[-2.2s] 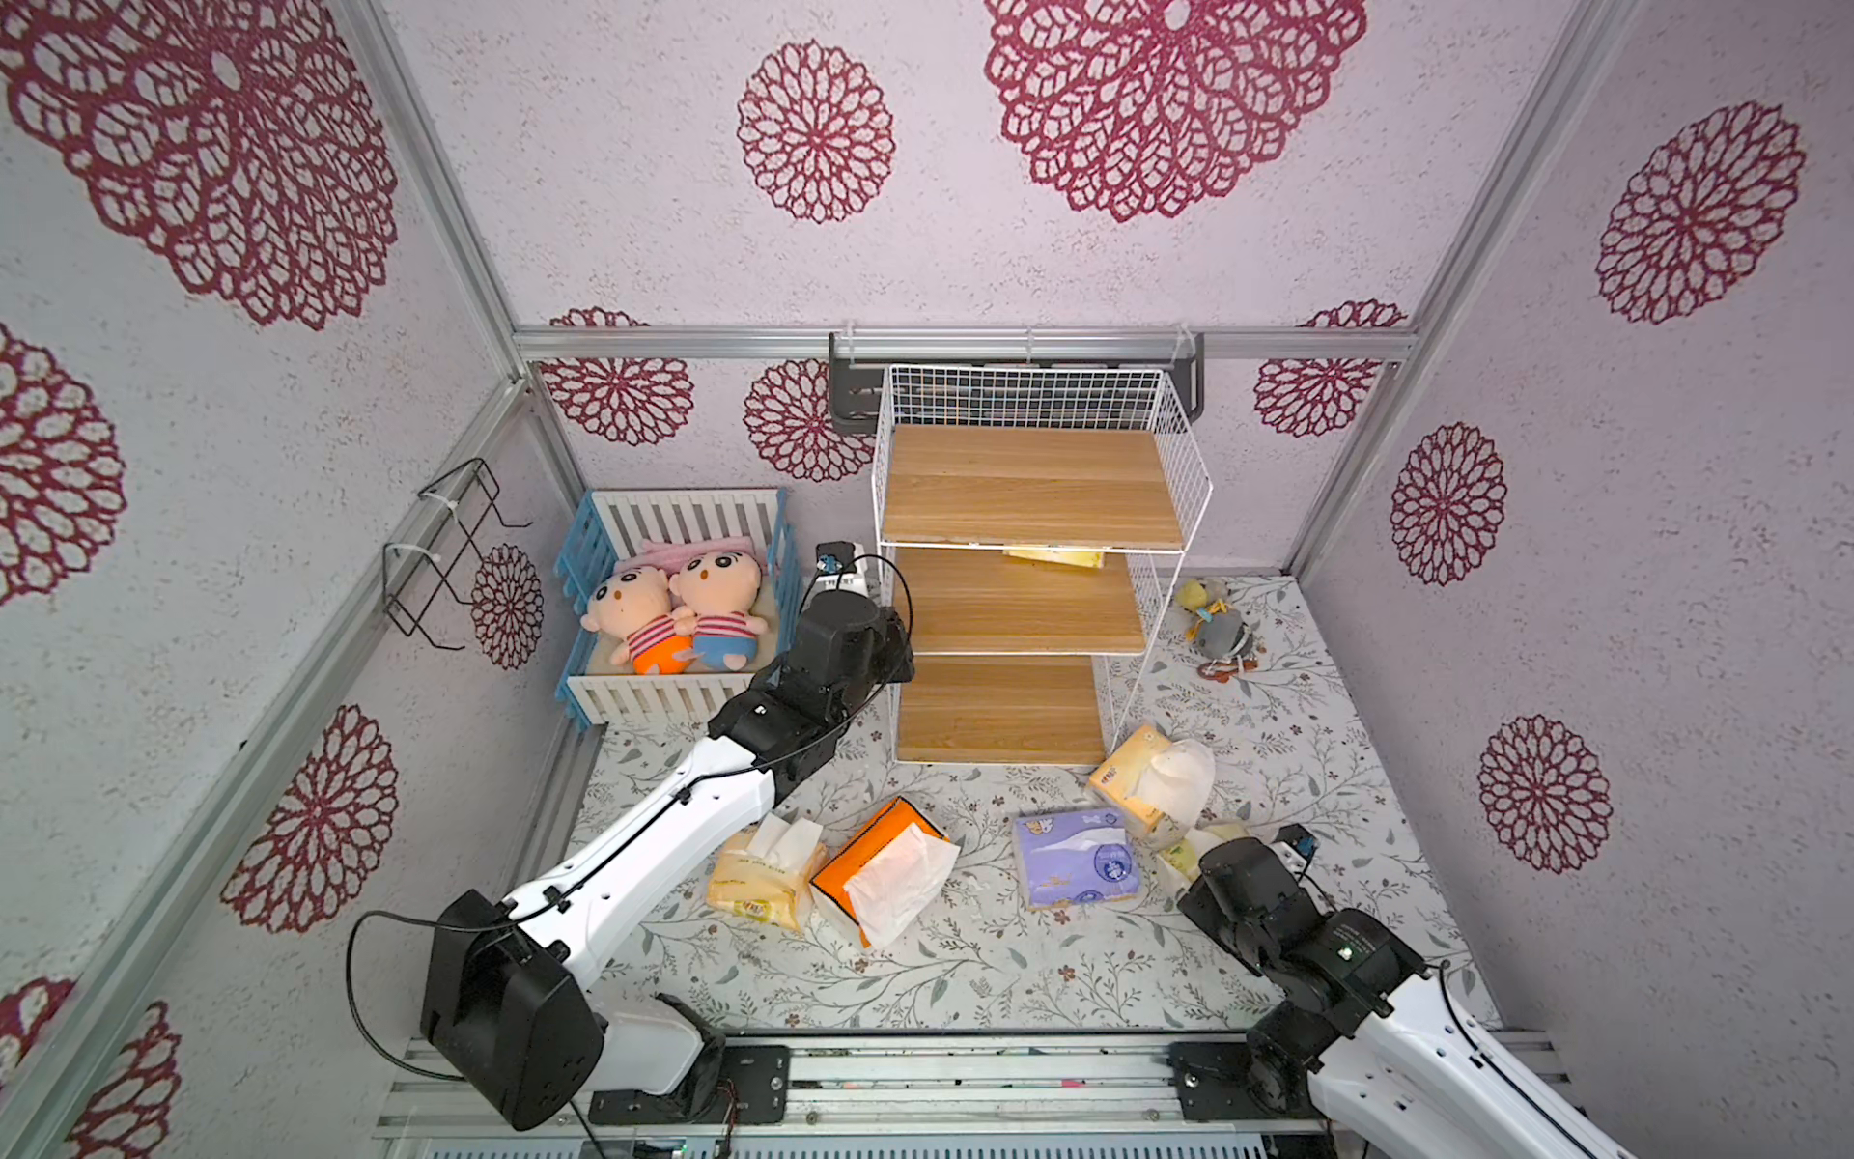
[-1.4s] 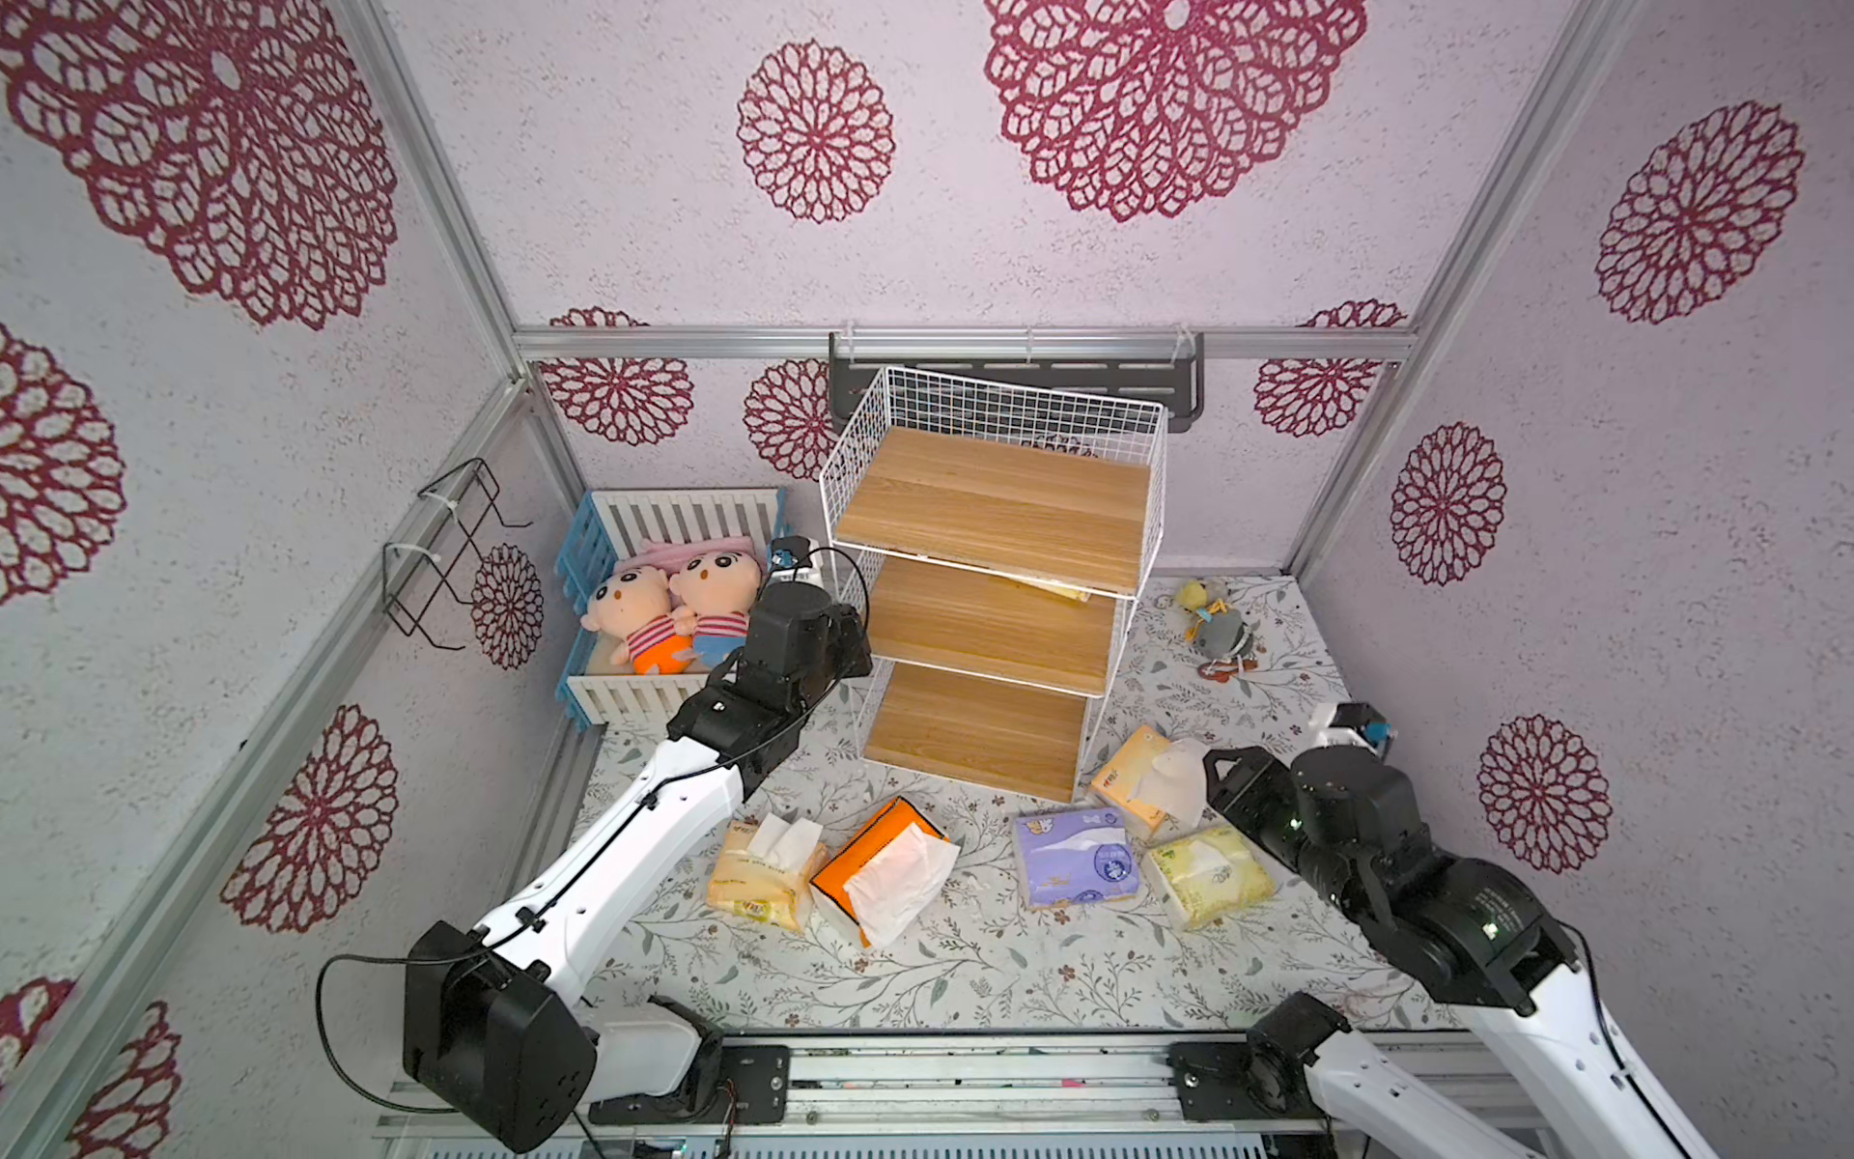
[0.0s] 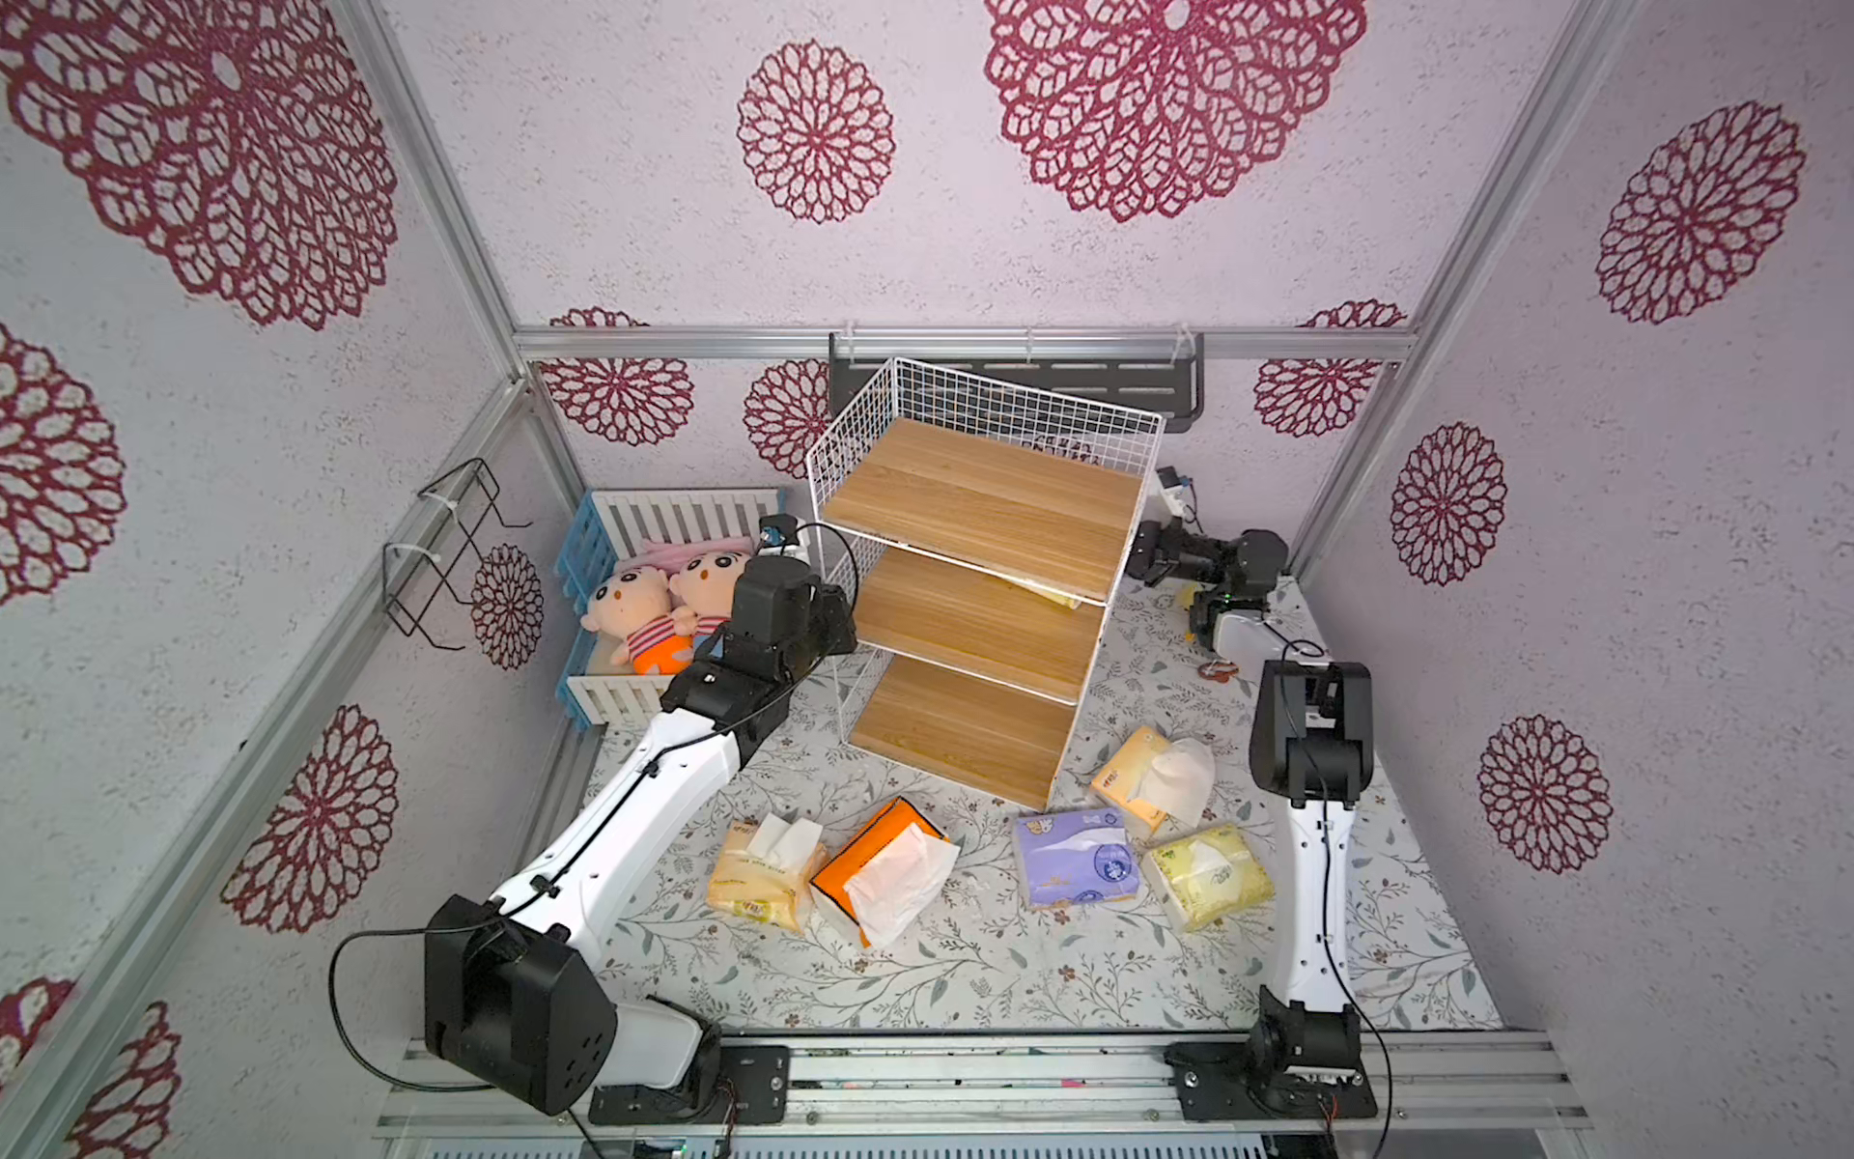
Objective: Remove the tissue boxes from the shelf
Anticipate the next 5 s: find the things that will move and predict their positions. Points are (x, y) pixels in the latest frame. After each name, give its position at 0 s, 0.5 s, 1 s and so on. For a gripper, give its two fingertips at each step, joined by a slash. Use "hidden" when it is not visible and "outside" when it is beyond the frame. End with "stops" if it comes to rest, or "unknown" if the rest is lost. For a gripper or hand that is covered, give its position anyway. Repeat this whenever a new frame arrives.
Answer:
yellow tissue pack: (1031, 577) (1009, 585) (1005, 593) (1011, 591) (1011, 591) (1010, 591) (1005, 591) (1002, 591) (994, 588) stops
robot's right gripper: (1092, 539)/(1092, 539) (1082, 548)/(1081, 549) (1061, 558)/(1060, 558) (1112, 519)/(1093, 539) (1167, 481)/(1180, 519) (1159, 573)/(1213, 601) (1073, 706)/(1117, 712) (918, 758)/(981, 747) (964, 667)/(1022, 673) (977, 641)/(1034, 649) (984, 618)/(1053, 638)

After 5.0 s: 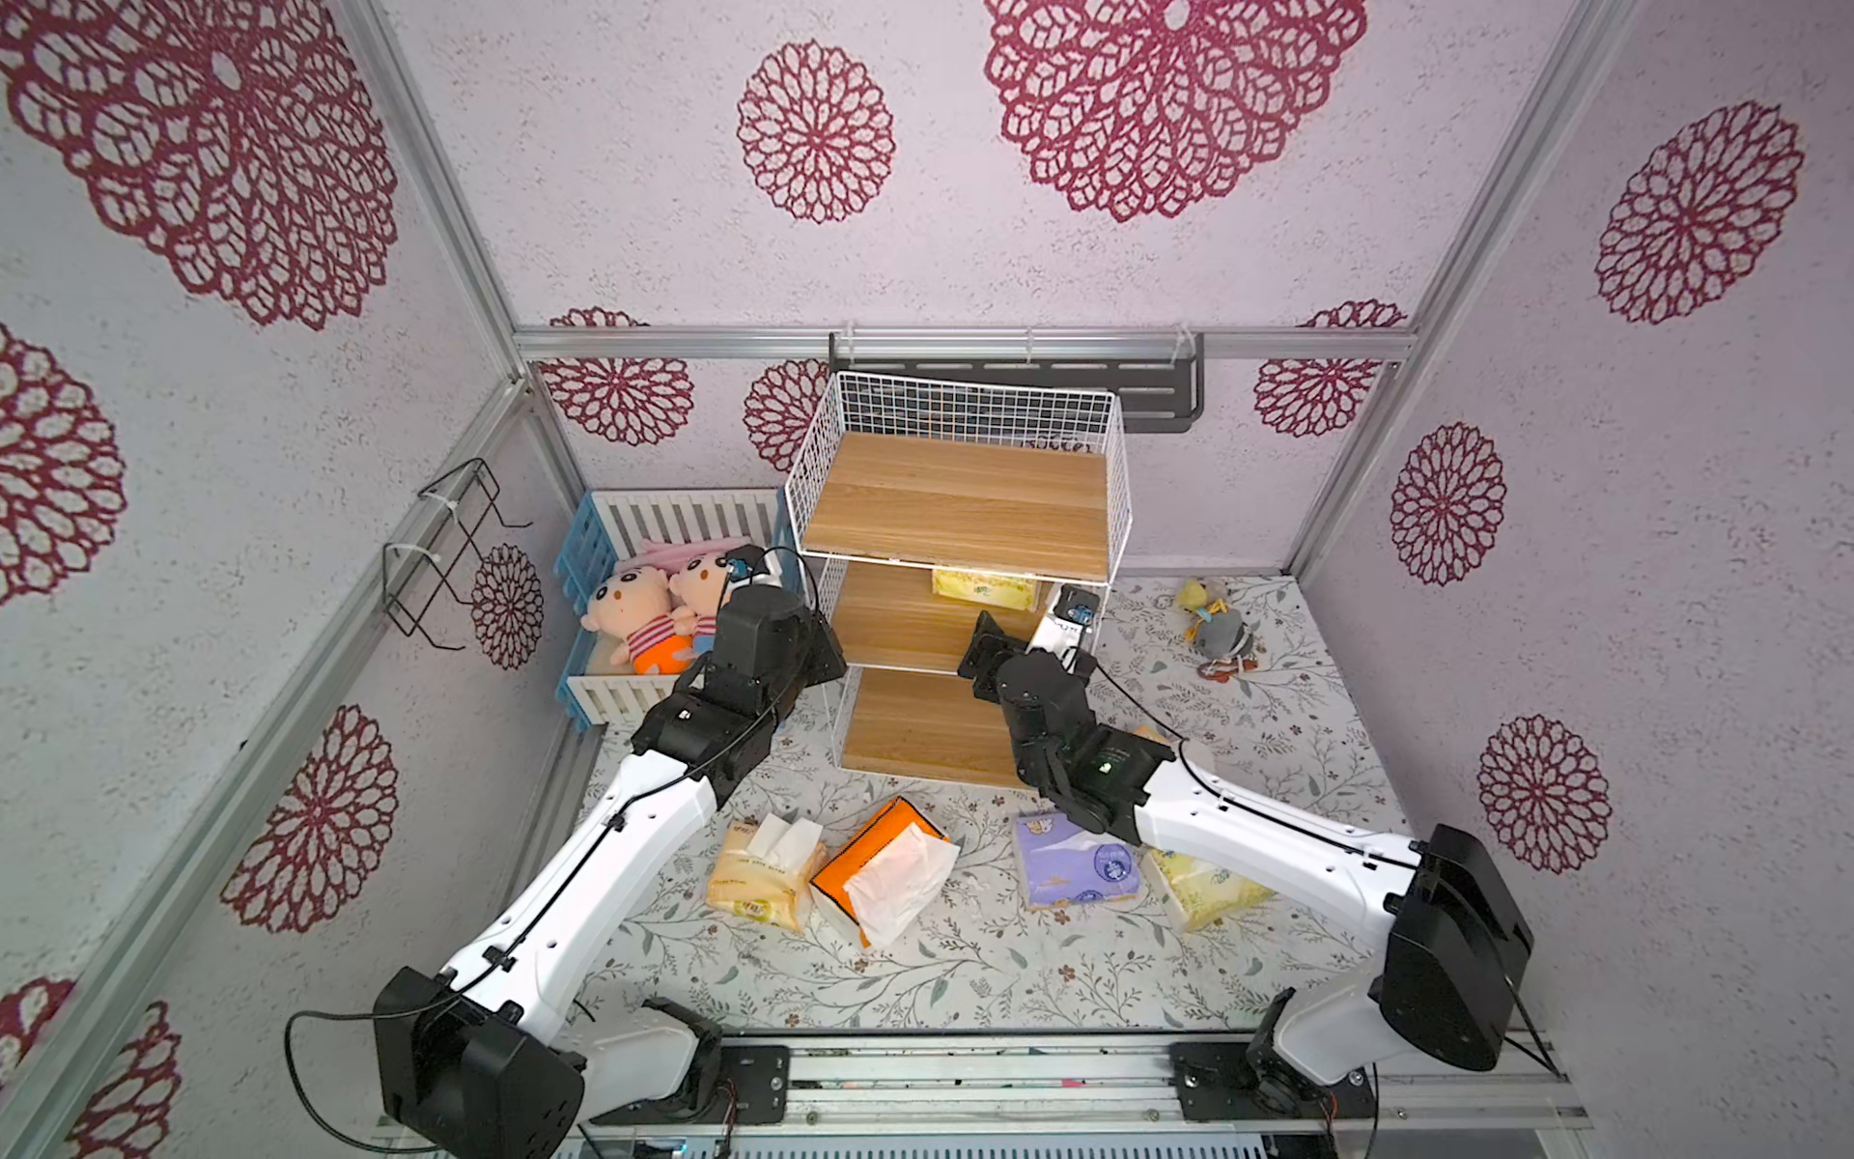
yellow tissue pack: (982, 579) (980, 572) (976, 562) (965, 548) (965, 548) (965, 542) (965, 539) (965, 536) (970, 525) (971, 519) (957, 527)
robot's right gripper: (984, 616)/(1052, 636) (963, 593)/(1026, 618) (971, 573)/(1031, 605) (937, 575)/(1007, 589) (920, 570)/(993, 565) (917, 562)/(992, 553) (896, 565)/(972, 561) (891, 544)/(966, 553) (902, 536)/(958, 547) (940, 537)/(941, 538) (967, 587)/(968, 587)

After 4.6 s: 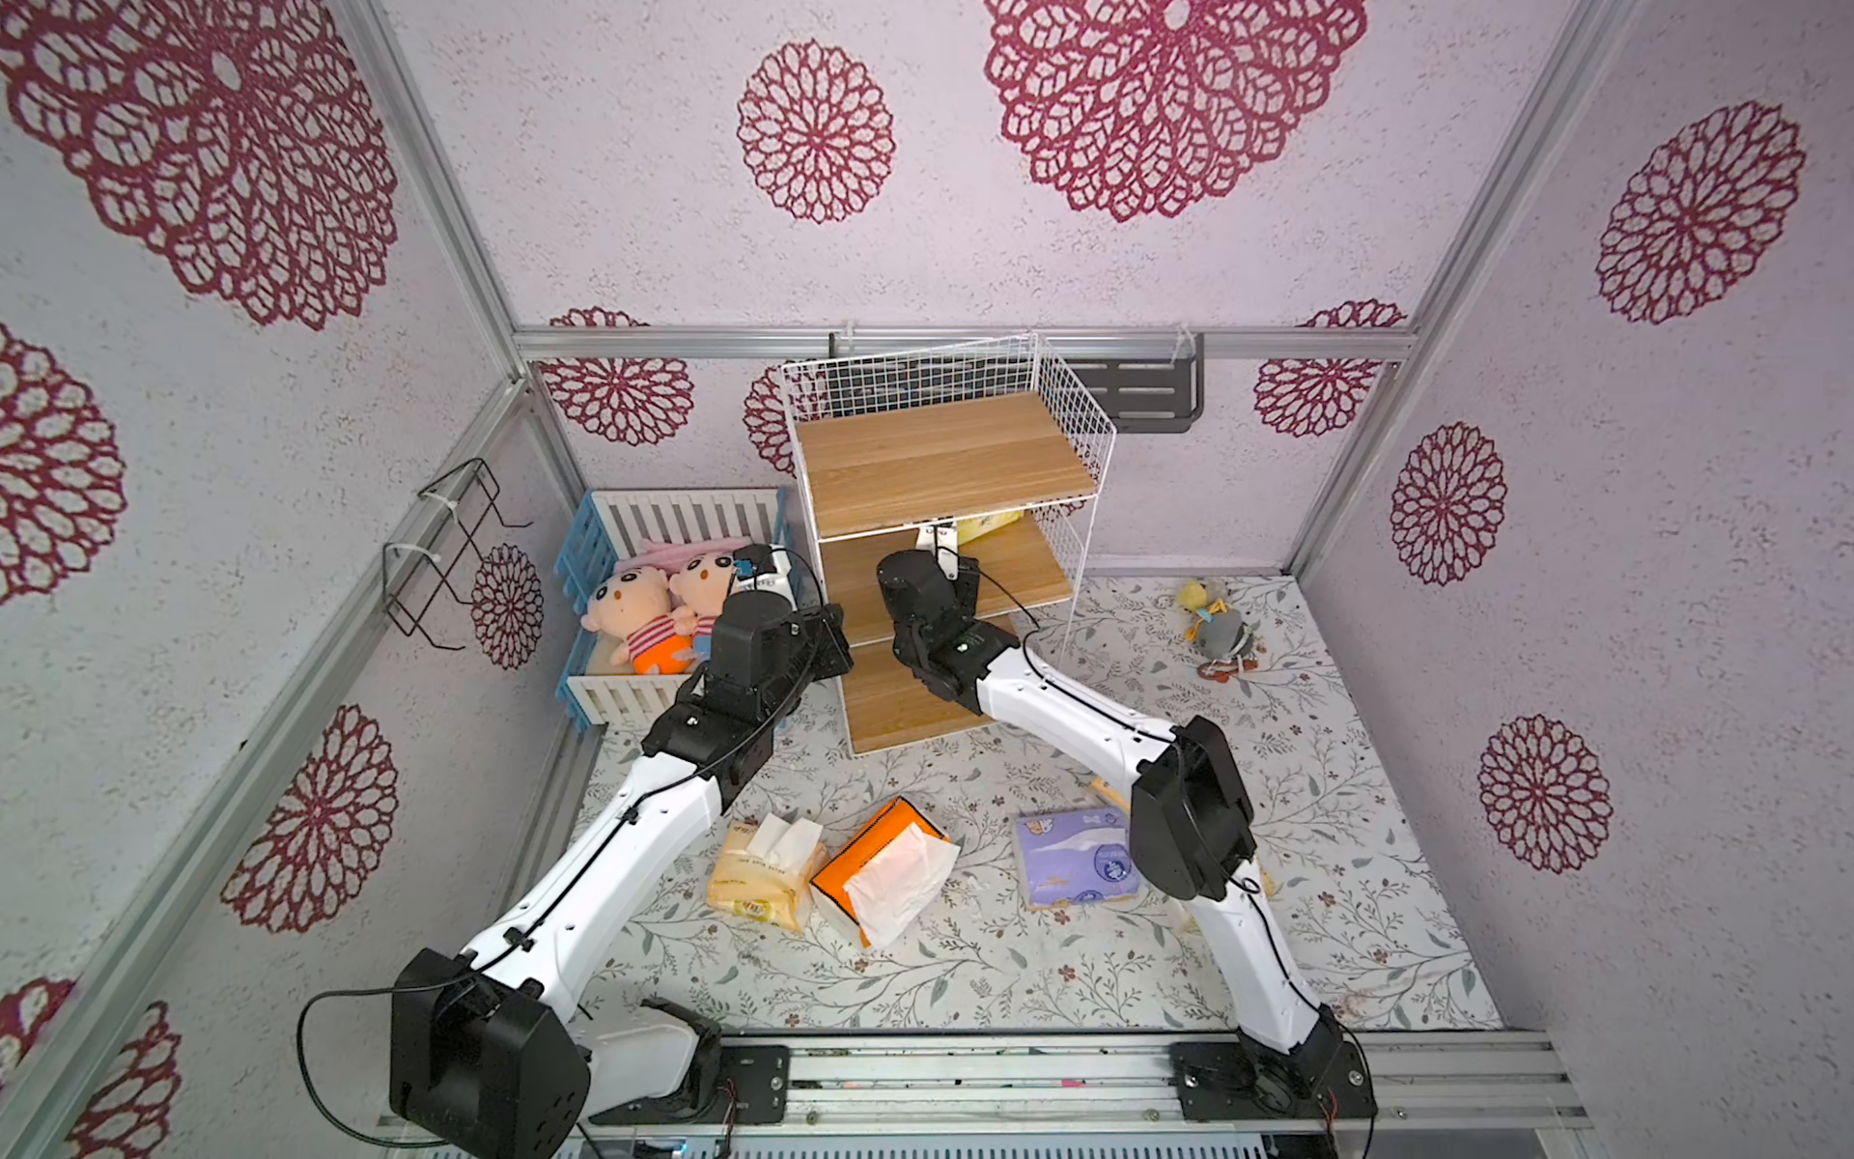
robot's right gripper: (946, 542)/(947, 543) (969, 599)/(970, 599) (956, 631)/(1007, 627) (957, 581)/(1014, 577) (934, 574)/(986, 569) (934, 553)/(985, 548) (933, 559)/(984, 552) (936, 545)/(999, 540) (938, 526)/(1005, 524) (965, 517)/(983, 516) (972, 518)/(973, 518)

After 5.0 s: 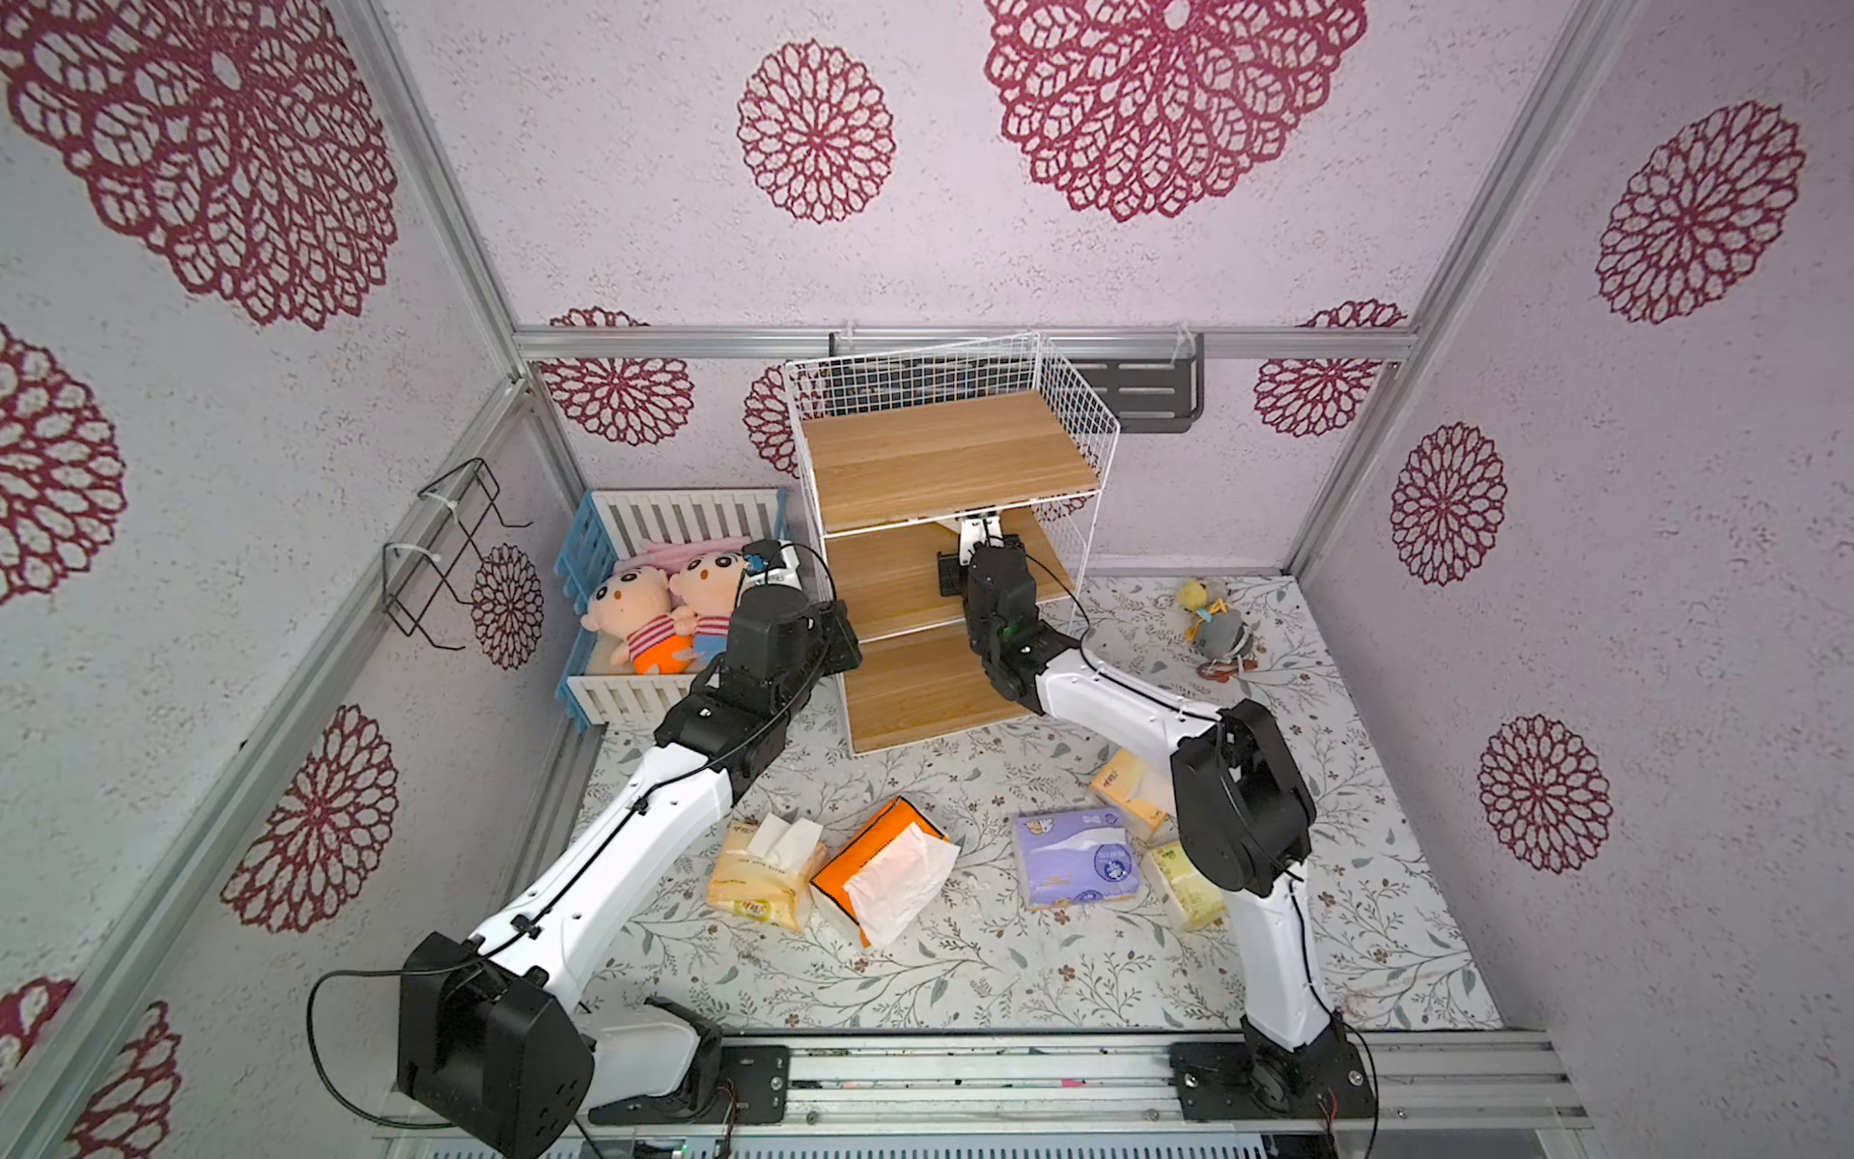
white wire shelf with wooden boards: (947, 530) (973, 539) (1004, 561) (1014, 559) (1014, 559) (1014, 559) (1014, 559) (1014, 559) (1014, 559) (1009, 553) (1003, 541)
yellow tissue pack: (973, 510) (988, 530) (961, 568) (936, 585) (958, 642) (1007, 725) (1003, 787) (989, 800) stops
robot's right gripper: (972, 518)/(973, 518) (982, 560)/(984, 560) (960, 592)/(961, 592) (924, 635)/(926, 634) (962, 692)/(964, 692) (1003, 774)/(1005, 774) (1006, 830)/(1008, 829) (971, 845)/(1011, 829) (1080, 737)/(1101, 738) (1099, 725)/(1113, 725) (1096, 671)/(1106, 672)

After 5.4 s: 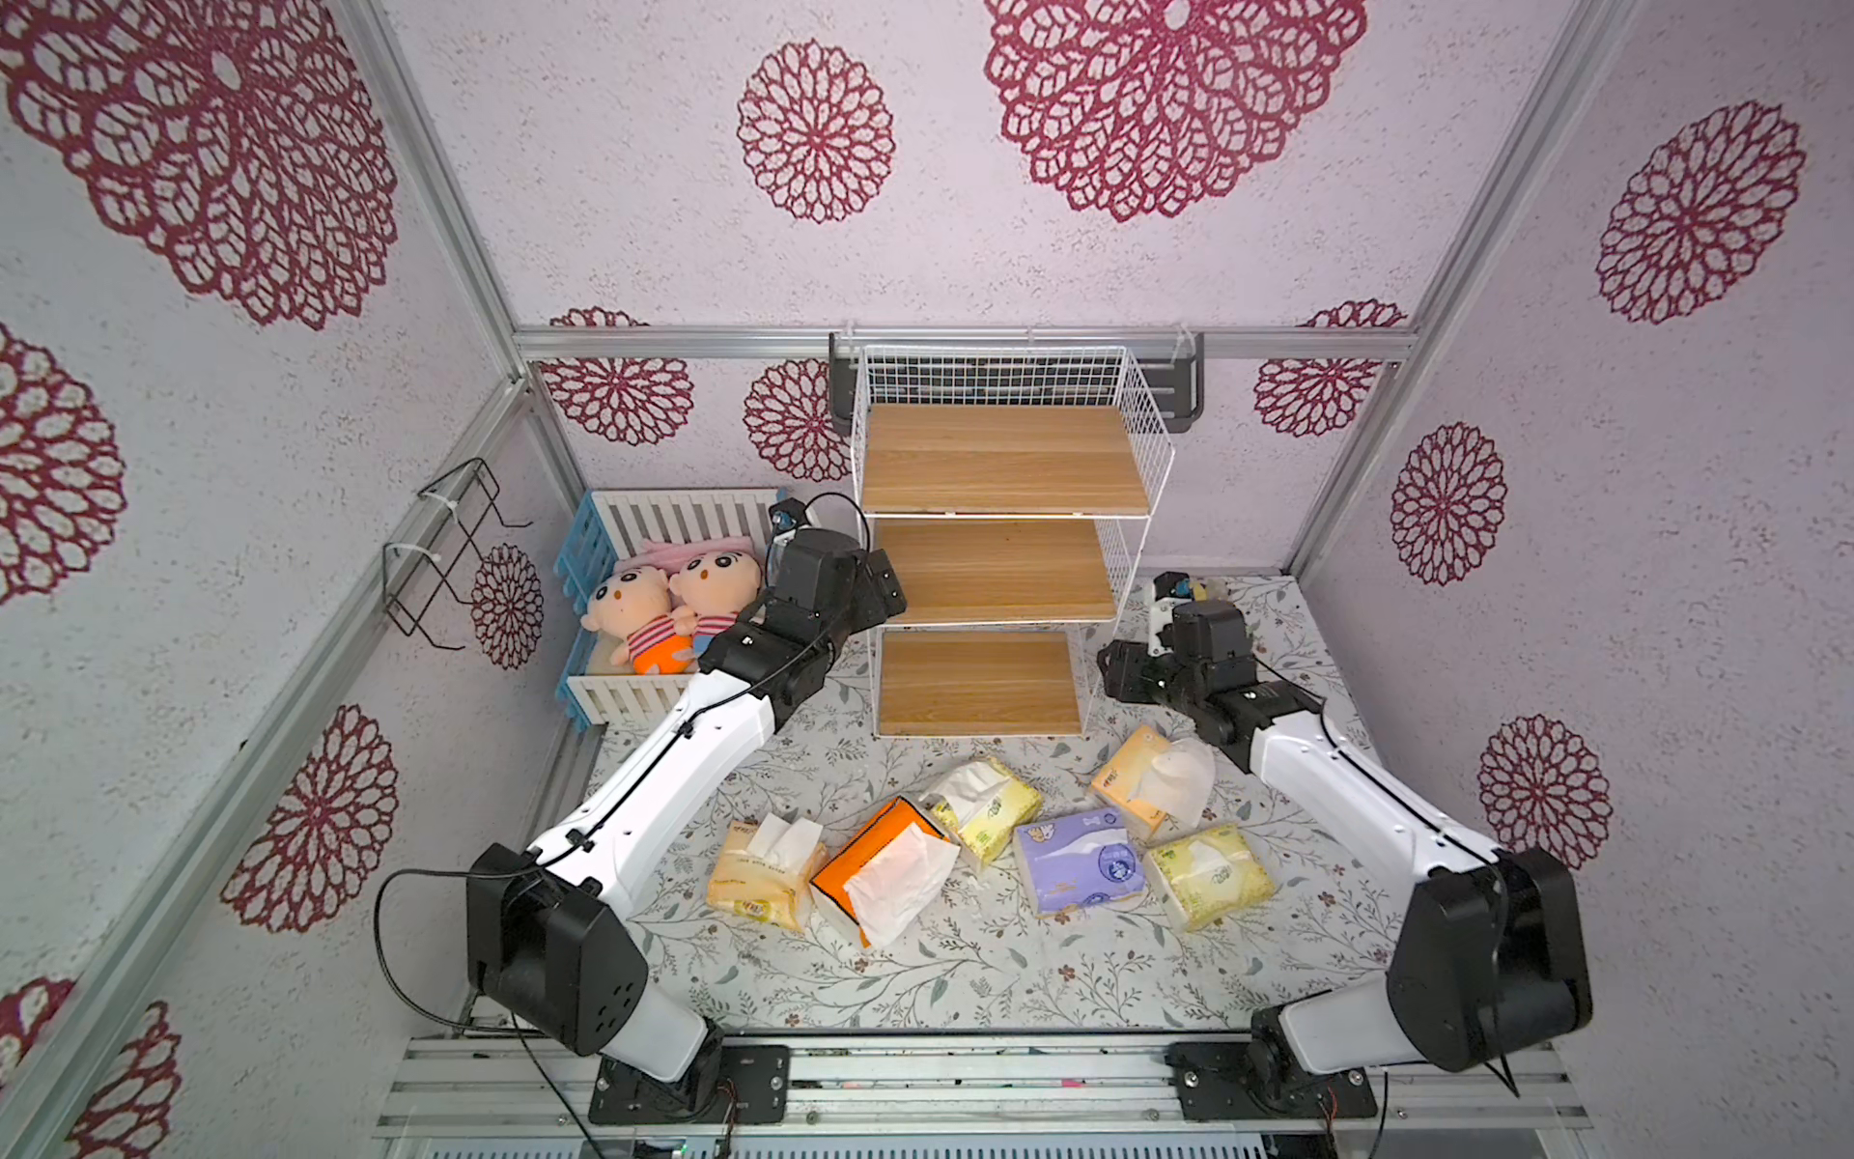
robot's left gripper: (813, 594)/(886, 566) (734, 597)/(816, 562) (656, 689)/(743, 666) (625, 723)/(702, 698) stops
robot's right gripper: (1100, 657)/(1139, 659) (1165, 669)/(1245, 676) (1206, 669)/(1286, 683) (1229, 686)/(1308, 702) (1247, 713)/(1330, 735) (1206, 743)/(1282, 756) (1204, 746)/(1278, 757) stops

